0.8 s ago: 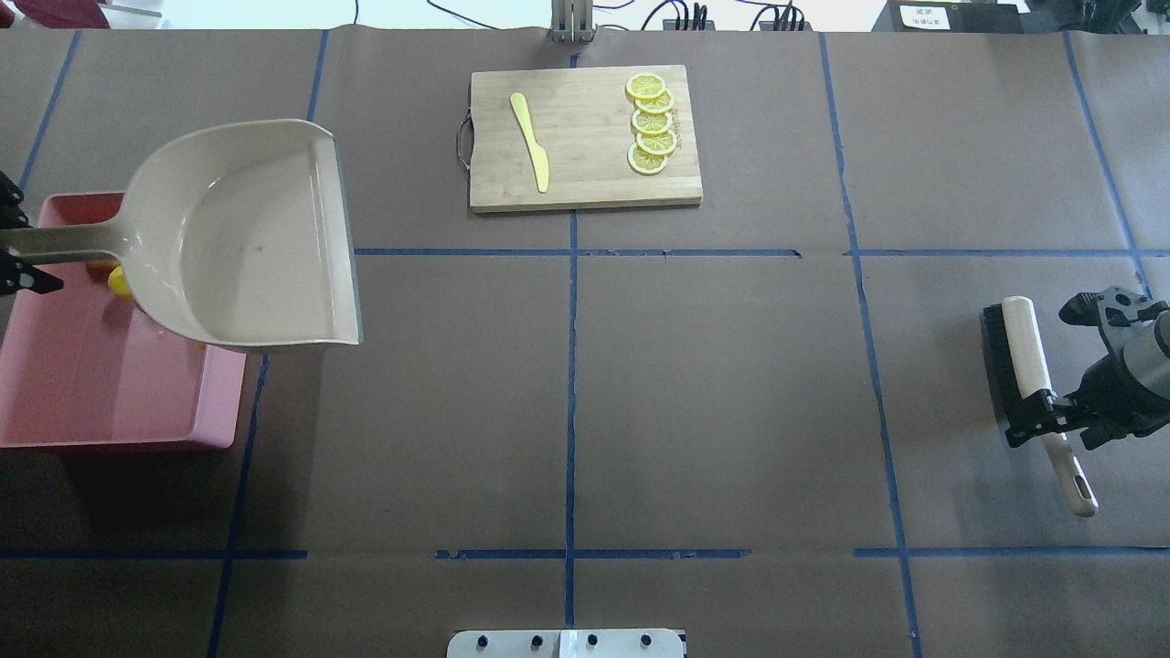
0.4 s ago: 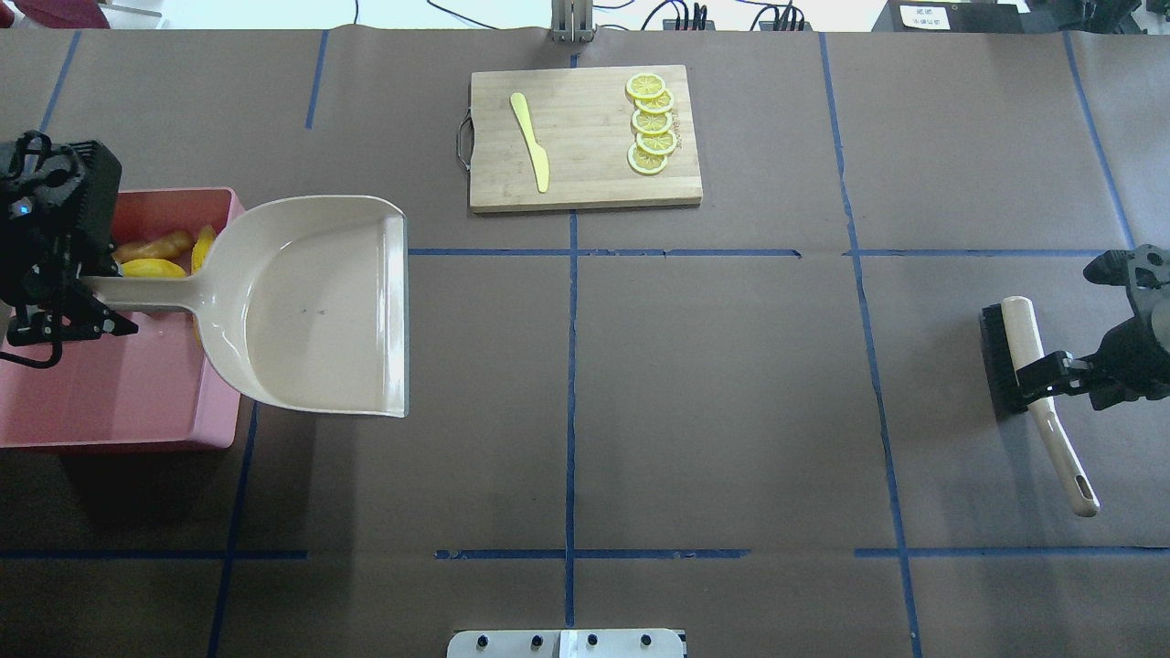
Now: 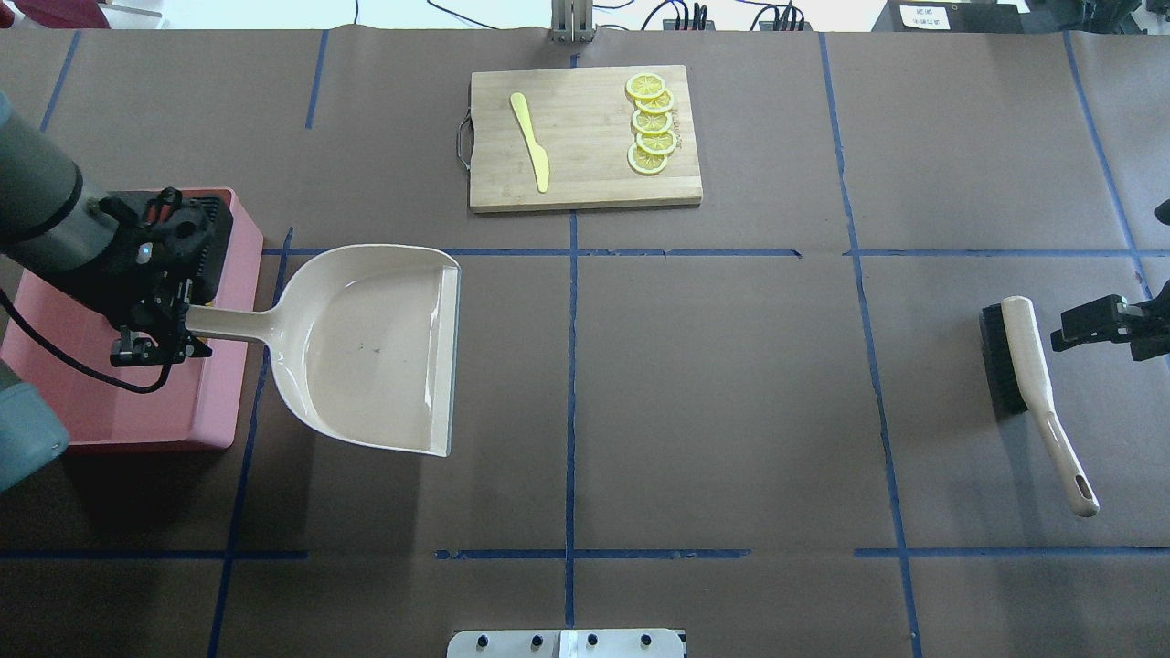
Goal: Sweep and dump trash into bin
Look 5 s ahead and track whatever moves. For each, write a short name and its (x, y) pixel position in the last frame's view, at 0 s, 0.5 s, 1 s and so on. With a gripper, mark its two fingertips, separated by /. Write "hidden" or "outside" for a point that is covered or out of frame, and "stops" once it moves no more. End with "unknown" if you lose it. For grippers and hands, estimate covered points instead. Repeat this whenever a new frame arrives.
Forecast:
beige dustpan: (353, 345) (407, 350) (441, 374) (442, 397) stops
robot's left gripper: (211, 327)/(204, 354) (277, 339)/(273, 364) (318, 366)/(315, 391) (331, 378)/(326, 415) (331, 362)/(321, 429) (297, 317)/(294, 388) (166, 241)/(181, 311) outside/(29, 252) outside outside outside
robot's right gripper: (1052, 346)/(1125, 354) (1074, 309)/(1149, 320) (1078, 302)/(1152, 314) (1079, 301)/(1153, 313) (1080, 300)/(1154, 312) (1083, 297)/(1157, 309) (1083, 282)/(1158, 294) (1077, 257)/(1151, 269) (1119, 245)/outside outside outside

